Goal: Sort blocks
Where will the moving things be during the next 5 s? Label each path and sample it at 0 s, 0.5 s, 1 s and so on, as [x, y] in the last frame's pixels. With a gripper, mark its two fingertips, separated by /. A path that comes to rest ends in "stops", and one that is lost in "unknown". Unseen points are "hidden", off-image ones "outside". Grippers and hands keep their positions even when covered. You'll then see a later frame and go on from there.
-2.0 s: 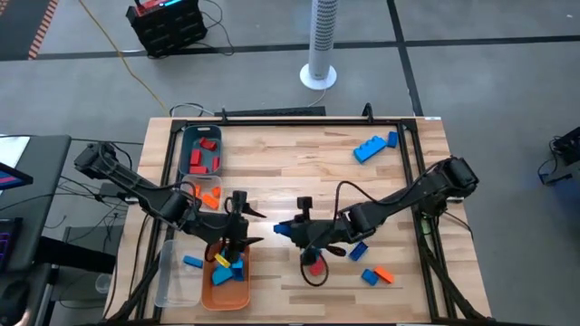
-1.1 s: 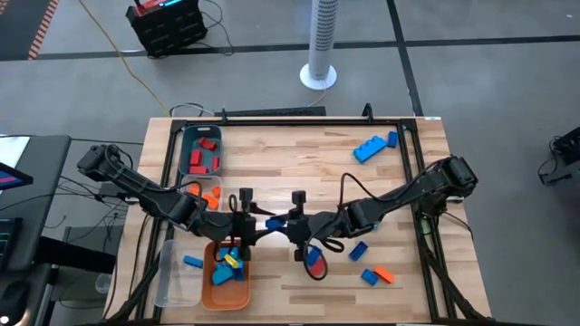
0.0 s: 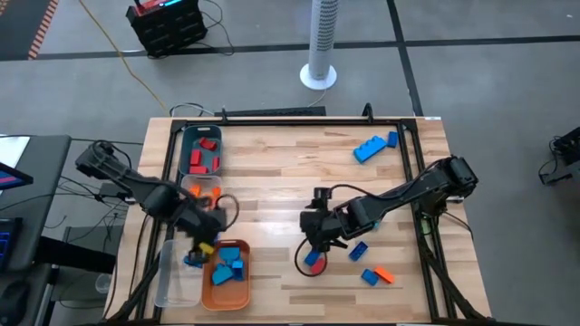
small blue block: [358, 251] [358, 251] hidden hidden hidden hidden hidden [330, 240] [308, 226] [282, 214] [277, 216]
robot's left gripper: [214, 238]/[214, 244] [189, 256]/[189, 263] [193, 263]/[193, 275] [227, 233]/[228, 246] [231, 228]/[232, 240] [231, 228]/[232, 241] [231, 228]/[232, 241] [229, 228]/[229, 241] [247, 221]/[245, 235] [259, 207]/[259, 221] [274, 221]/[274, 237]
robot's right gripper: [305, 224]/[306, 208] [322, 221]/[323, 206] [325, 234]/[326, 219] [328, 253]/[327, 238] [361, 262]/[354, 247] [364, 260]/[355, 247] [364, 256]/[356, 243] [354, 248]/[352, 244] [298, 230]/[298, 225] [282, 216]/[283, 211] [277, 211]/[278, 206]

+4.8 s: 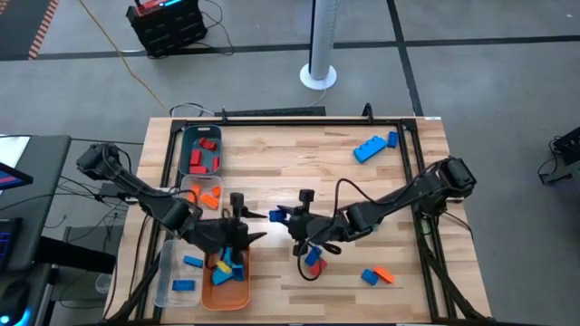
small blue block: [277, 216] [277, 217] [275, 218] [273, 221] [272, 223] [266, 223] [219, 240] hidden hidden hidden [193, 277]
robot's left gripper: [267, 217]/[267, 231] [272, 223]/[273, 238] [276, 215]/[277, 230] [277, 214]/[277, 231] [277, 216]/[277, 228] [274, 216]/[274, 225] [220, 243]/[219, 252] [192, 250]/[194, 259] [190, 250]/[192, 262] [198, 251]/[199, 265] [229, 214]/[229, 230]
robot's right gripper: [278, 218]/[279, 212] [278, 218]/[279, 213] [275, 221]/[275, 216] [273, 223]/[274, 218] [273, 225]/[273, 219] [277, 229]/[279, 212] [305, 231]/[307, 215] [311, 244]/[312, 227] [317, 248]/[318, 231] [318, 255]/[315, 239] [317, 263]/[311, 251]

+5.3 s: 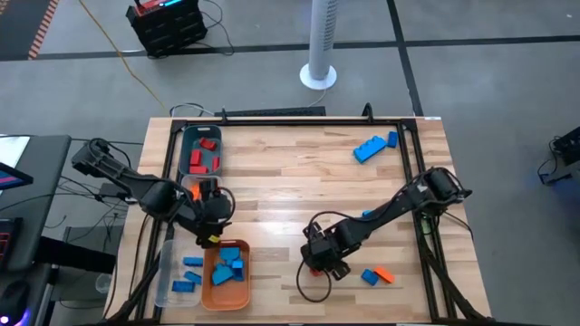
small blue block: hidden hidden hidden hidden hidden [305, 253] [298, 249] [282, 234] [266, 219] hidden hidden
robot's left gripper: [231, 207]/[232, 223] [232, 206]/[232, 221] [230, 205]/[231, 221] [230, 205]/[231, 221] [230, 205]/[231, 221] [230, 205]/[231, 221] [230, 205]/[231, 221] [239, 204]/[239, 220] [251, 204]/[253, 219] [255, 206]/[256, 222] [262, 207]/[263, 221]
robot's right gripper: [322, 263]/[313, 250] [321, 256]/[312, 244] [318, 252]/[310, 241] [314, 255]/[306, 244] [313, 253]/[306, 242] [314, 252]/[306, 241] [311, 247]/[308, 241] [294, 222]/[292, 215] [274, 221]/[273, 213] [267, 219]/[267, 211] [266, 218]/[266, 210]

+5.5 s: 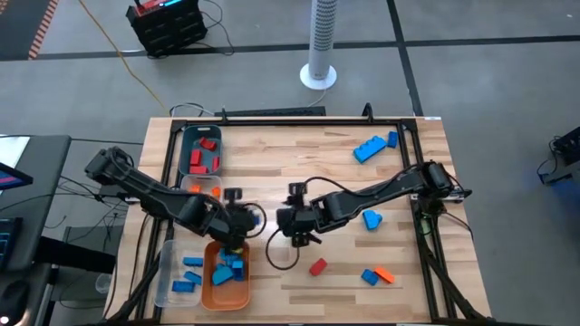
red block: [318, 267] [318, 267] [318, 267] [318, 267] hidden hidden hidden hidden [307, 229] [287, 219] [290, 223]
robot's left gripper: [251, 217]/[251, 225] [180, 252]/[181, 261] [170, 247]/[173, 260] [190, 257]/[193, 273] [224, 222]/[226, 238] [219, 209]/[221, 225] [218, 209]/[221, 225] [218, 209]/[221, 226] [230, 207]/[233, 223] [271, 206]/[275, 223] [292, 210]/[294, 229]
robot's right gripper: [284, 218]/[283, 204] [305, 217]/[305, 204] [314, 215]/[314, 202] [336, 216]/[336, 203] [317, 274]/[313, 261] [310, 283]/[305, 269] [315, 280]/[310, 268] [312, 270]/[310, 265] [299, 237]/[299, 230] [278, 223]/[279, 214] [284, 227]/[286, 217]

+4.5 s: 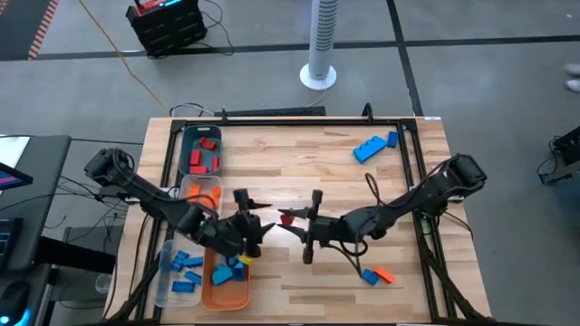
red block: [287, 219] [290, 223] [290, 223] [275, 217] hidden hidden hidden hidden hidden hidden hidden
robot's left gripper: [271, 206]/[275, 223] [292, 210]/[294, 229] [297, 213]/[297, 231] [291, 214]/[291, 225] [230, 192]/[232, 200] [206, 146]/[211, 152] [205, 150]/[210, 155] [200, 153]/[208, 160] [222, 139]/[230, 148] [257, 157]/[262, 169] [261, 161]/[265, 174]
robot's right gripper: [278, 223]/[279, 214] [284, 227]/[286, 217] [283, 227]/[284, 217] [285, 224]/[289, 208] [303, 221]/[307, 203] [295, 233]/[298, 216] [298, 241]/[300, 224] [300, 243]/[302, 225] [327, 186]/[333, 172] [358, 162]/[358, 149] [375, 165]/[371, 153]

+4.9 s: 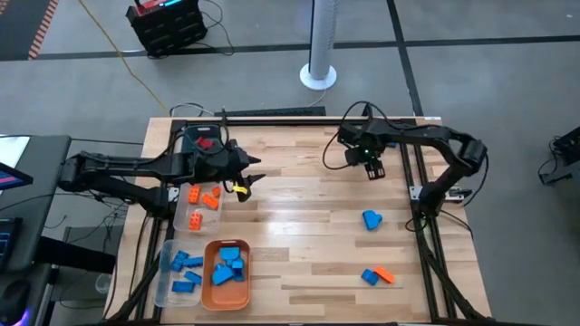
large light blue block: hidden hidden [372, 150] [372, 150] hidden hidden hidden hidden [345, 167] [327, 175] [308, 183]
robot's right gripper: [373, 166]/[370, 154] [371, 158]/[365, 147] [368, 157]/[362, 147] [369, 162]/[362, 151] [355, 168]/[351, 161] [337, 175]/[334, 168] [336, 175]/[337, 163] [337, 179]/[337, 167] [335, 174]/[336, 166] [334, 169]/[334, 169] [315, 180]/[315, 180]

